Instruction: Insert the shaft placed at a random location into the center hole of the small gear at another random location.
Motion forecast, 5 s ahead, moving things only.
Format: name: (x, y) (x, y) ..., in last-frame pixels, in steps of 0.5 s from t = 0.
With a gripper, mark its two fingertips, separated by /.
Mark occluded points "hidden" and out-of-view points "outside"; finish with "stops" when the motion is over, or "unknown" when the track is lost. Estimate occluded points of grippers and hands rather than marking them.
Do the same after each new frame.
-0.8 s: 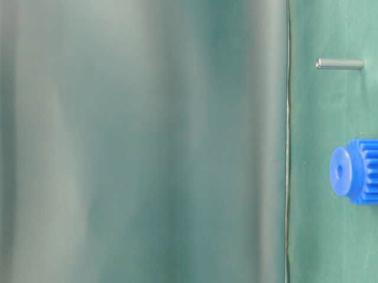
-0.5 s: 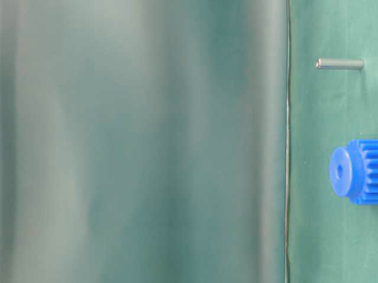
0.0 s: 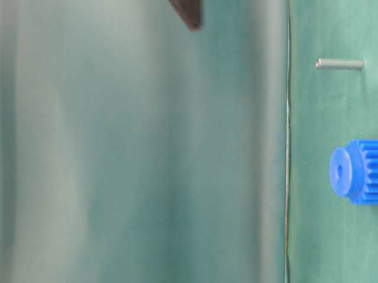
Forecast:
silver metal shaft: (340, 64) (340, 64) (337, 65) (324, 69) (306, 76) (281, 85) (288, 127) (294, 169) (304, 176) (308, 176) (299, 174)
black robot gripper: (194, 29)/(198, 25) (268, 54)/(262, 49) (324, 75)/(311, 69) (307, 77)/(300, 74) (287, 83)/(284, 81) (262, 94)/(260, 91) (268, 136)/(266, 133) (274, 179)/(272, 175) (284, 188)/(282, 184) (288, 189)/(286, 185) (278, 185)/(275, 181)

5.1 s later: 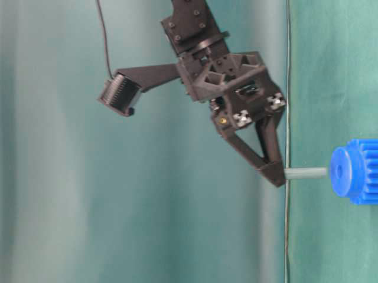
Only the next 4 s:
silver metal shaft: (302, 173) (323, 173) (343, 172) (351, 171) hidden hidden (357, 171) stops
black robot gripper: (281, 185)/(278, 180) (302, 185)/(299, 181) (322, 184)/(319, 180) (331, 183)/(327, 179) (334, 186)/(323, 177) (316, 190)/(299, 176) (275, 175)/(261, 164) (258, 132)/(246, 126) (241, 88)/(231, 88)

